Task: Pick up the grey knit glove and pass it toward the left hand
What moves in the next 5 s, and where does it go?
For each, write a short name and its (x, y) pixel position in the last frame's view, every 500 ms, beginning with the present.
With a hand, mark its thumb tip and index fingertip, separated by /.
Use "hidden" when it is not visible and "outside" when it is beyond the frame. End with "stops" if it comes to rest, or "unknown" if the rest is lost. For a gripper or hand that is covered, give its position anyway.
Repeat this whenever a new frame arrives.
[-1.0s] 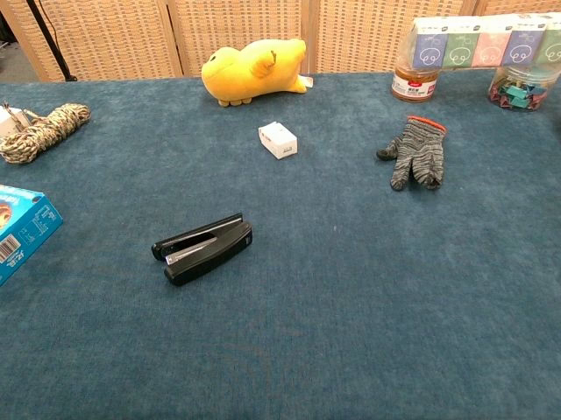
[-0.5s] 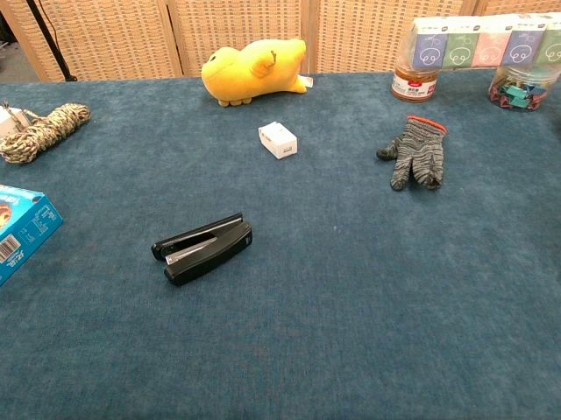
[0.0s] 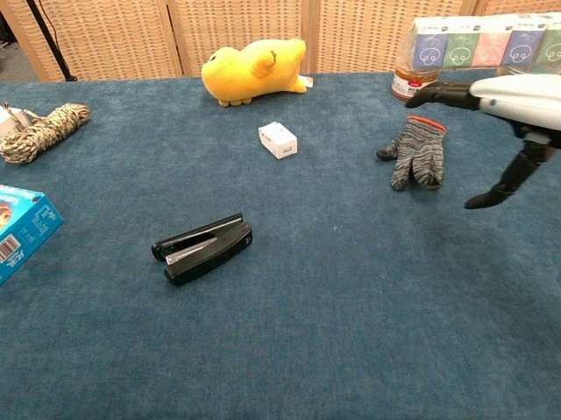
grey knit glove with orange cuff: (418, 152) (418, 152) (418, 152) (419, 153) (448, 157) (479, 160) stops
right robot hand: (466, 206)/(407, 105) (373, 186)/(335, 107) (366, 220)/(330, 148) (390, 239)/(357, 168) (462, 247)/(418, 182) (522, 227)/(471, 171) (473, 169)/(451, 97) (444, 166)/(445, 97) (442, 172)/(453, 109) (450, 181)/(459, 134) (453, 177)/(461, 150)

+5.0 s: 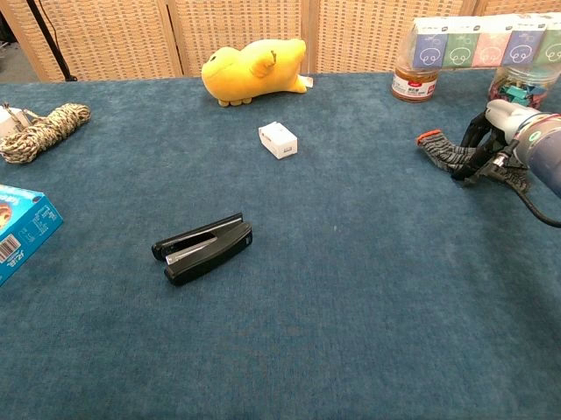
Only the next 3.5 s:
grey knit glove with orange cuff: (478, 160) (476, 151) (448, 138) (399, 136) (348, 137) (332, 142) (319, 148) (319, 141)
left robot hand: outside outside outside (0, 188)/(85, 78) (62, 213)/(178, 101) (111, 222)/(224, 113) (134, 227)/(245, 119) (141, 236)/(252, 122)
right robot hand: (453, 177)/(461, 150) (464, 162)/(461, 143) (434, 150)/(427, 126) (388, 154)/(373, 123) (337, 154)/(323, 122) (320, 161)/(309, 127) (306, 165)/(296, 132) (307, 157)/(297, 124)

